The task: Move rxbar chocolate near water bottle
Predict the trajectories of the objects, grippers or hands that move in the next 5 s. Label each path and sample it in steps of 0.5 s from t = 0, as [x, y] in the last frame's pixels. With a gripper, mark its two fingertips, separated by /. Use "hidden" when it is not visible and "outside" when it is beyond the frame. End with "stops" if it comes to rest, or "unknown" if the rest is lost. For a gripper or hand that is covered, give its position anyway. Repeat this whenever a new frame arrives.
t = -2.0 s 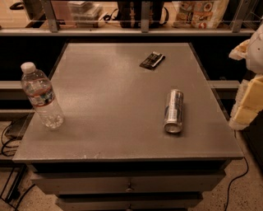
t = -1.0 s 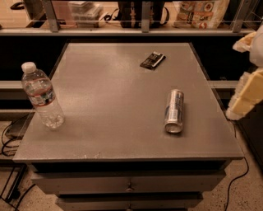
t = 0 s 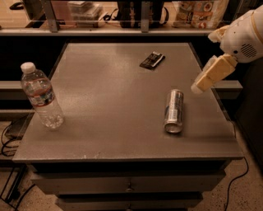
robot gripper: [195, 90]/[198, 80] [182, 85]/[184, 76] [168, 80]/[171, 72] [156, 75]/[159, 67] [152, 74]/[155, 65] [150, 73]/[153, 65] [145, 70]/[148, 63] [143, 65]/[146, 60] [142, 63]/[144, 58] [140, 62]/[143, 57] [139, 61]/[142, 56]

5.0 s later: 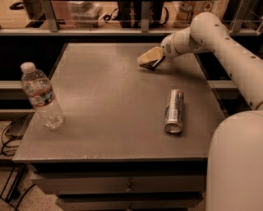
black rxbar chocolate bar: [152, 61] [152, 61] [152, 61] [150, 61] [150, 61] [148, 59] [141, 55] [131, 57] [122, 62] [117, 66] [104, 76]
robot gripper: [139, 61]/[142, 56] [139, 64]/[142, 59] [138, 67]/[141, 61] [142, 64]/[144, 61] [143, 64]/[144, 61] [142, 62]/[143, 59] [138, 55]/[139, 52] [127, 56]/[129, 52] [119, 61]/[120, 57] [113, 65]/[115, 60] [100, 75]/[101, 70]

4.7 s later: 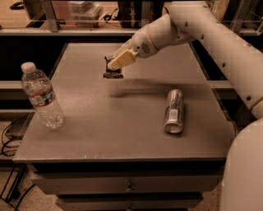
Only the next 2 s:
black rxbar chocolate bar: [113, 68] [99, 80] [89, 93] [82, 102] [77, 105]
robot gripper: [110, 66]/[111, 61] [96, 79]/[96, 74] [86, 91]/[86, 86] [79, 100]/[80, 94] [74, 103]/[74, 98]

